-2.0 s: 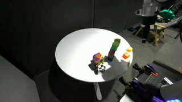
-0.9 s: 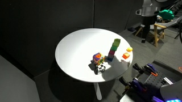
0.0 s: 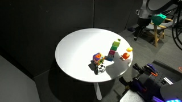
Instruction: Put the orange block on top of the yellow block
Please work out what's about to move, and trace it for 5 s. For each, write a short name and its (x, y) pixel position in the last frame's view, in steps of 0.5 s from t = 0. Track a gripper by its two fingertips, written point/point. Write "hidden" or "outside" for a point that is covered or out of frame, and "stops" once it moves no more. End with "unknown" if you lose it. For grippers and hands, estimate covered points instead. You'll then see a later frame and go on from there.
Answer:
gripper: (140, 36)/(136, 40) (138, 38)/(133, 42) (139, 41)/(133, 45) (139, 43)/(132, 46) (138, 44)/(132, 47) (135, 45)/(129, 48) (133, 48)/(127, 51) (131, 50)/(125, 52) (130, 51)/(124, 54) (129, 52)/(123, 55) (127, 53)/(124, 55)

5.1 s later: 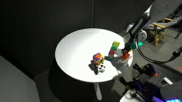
orange block: (126, 56) (127, 53) (128, 50) (129, 45) (131, 42) (132, 39) (134, 37) (134, 37) (134, 37) (134, 37) (133, 36)
gripper: (127, 53)/(124, 55) (128, 51)/(124, 53) (129, 48)/(125, 49) (130, 44)/(126, 45) (132, 40)/(128, 42) (134, 37)/(130, 38) (135, 35)/(131, 36) (135, 35)/(131, 37) (135, 35)/(131, 37) (135, 35)/(131, 37) (134, 34)/(130, 36)

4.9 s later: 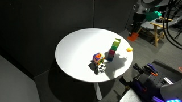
orange block: (133, 37) (131, 35) (128, 35) (125, 35) (123, 36) (121, 36) (120, 36) (119, 37) stops
gripper: (134, 34)/(130, 36) (132, 33)/(128, 35) (129, 33)/(125, 35) (126, 33)/(122, 35) (124, 34)/(120, 36) (122, 34)/(118, 36) (120, 34)/(116, 36) (119, 34)/(115, 36) (119, 35)/(115, 37) (119, 35)/(116, 37) (121, 33)/(115, 37)

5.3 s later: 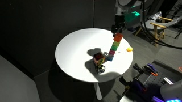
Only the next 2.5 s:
gripper: (121, 33)/(114, 37) (120, 32)/(114, 35) (121, 27)/(115, 31) (129, 25)/(122, 29) (135, 23)/(128, 27) (136, 24)/(129, 27)

